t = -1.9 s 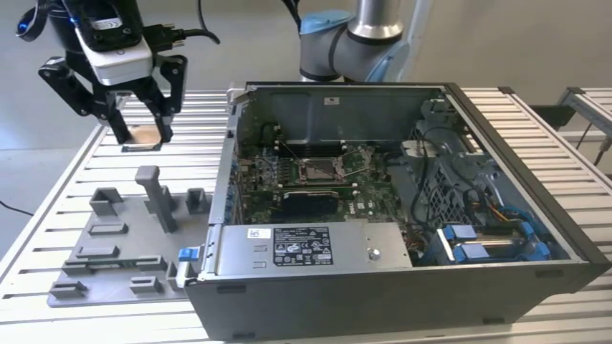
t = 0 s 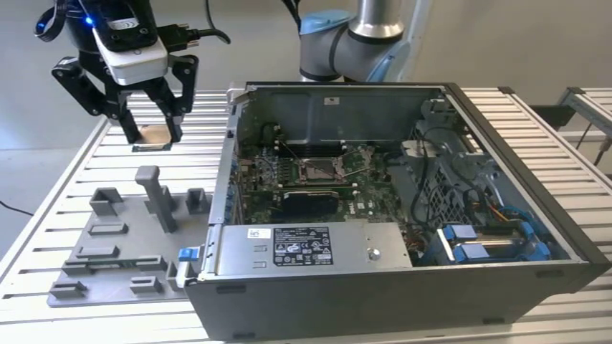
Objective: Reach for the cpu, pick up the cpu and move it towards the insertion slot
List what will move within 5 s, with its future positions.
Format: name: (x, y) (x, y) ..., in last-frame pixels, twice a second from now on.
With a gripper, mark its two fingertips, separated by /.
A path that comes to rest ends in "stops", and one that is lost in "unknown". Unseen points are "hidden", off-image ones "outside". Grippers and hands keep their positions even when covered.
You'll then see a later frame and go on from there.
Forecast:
square CPU chip: (153, 137) (160, 137) (166, 137) (179, 136) (191, 136) (203, 135) (214, 135) (226, 134) (237, 134) (248, 134) (259, 134)
gripper: (161, 141)/(161, 141) (165, 141)/(165, 141) (173, 141)/(173, 141) (184, 141)/(184, 141) (196, 141)/(196, 141) (208, 141)/(208, 141) (220, 141)/(220, 141) (231, 141)/(231, 141) (241, 141)/(241, 141) (252, 141)/(252, 141) (263, 141)/(263, 141)

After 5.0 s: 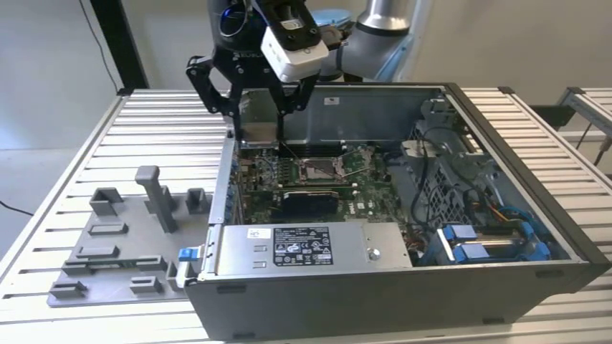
square CPU chip: (259, 134) (274, 134) (289, 134) (305, 134) (321, 133) (334, 133) (341, 133) (340, 130) (337, 126) (333, 121) (330, 115)
gripper: (263, 141)/(263, 141) (276, 141)/(276, 141) (292, 141)/(292, 141) (306, 141)/(306, 141) (320, 141)/(320, 141) (335, 142)/(335, 142) (340, 143)/(340, 143) (340, 141)/(340, 141) (336, 133)/(336, 133) (332, 128)/(332, 128) (330, 122)/(330, 122)

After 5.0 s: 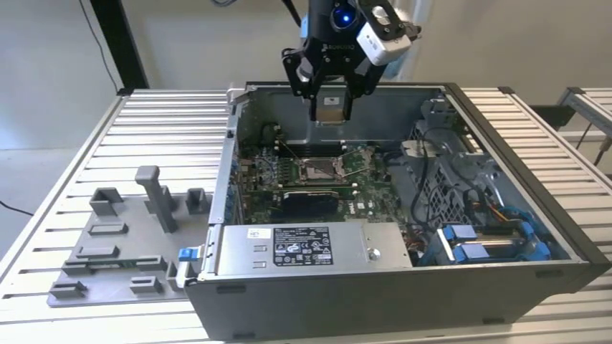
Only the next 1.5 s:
square CPU chip: (330, 115) (328, 107) (327, 101) (326, 96)
gripper: (330, 122)/(330, 122) (327, 114)/(327, 114) (326, 106)/(326, 106) (326, 99)/(326, 99)

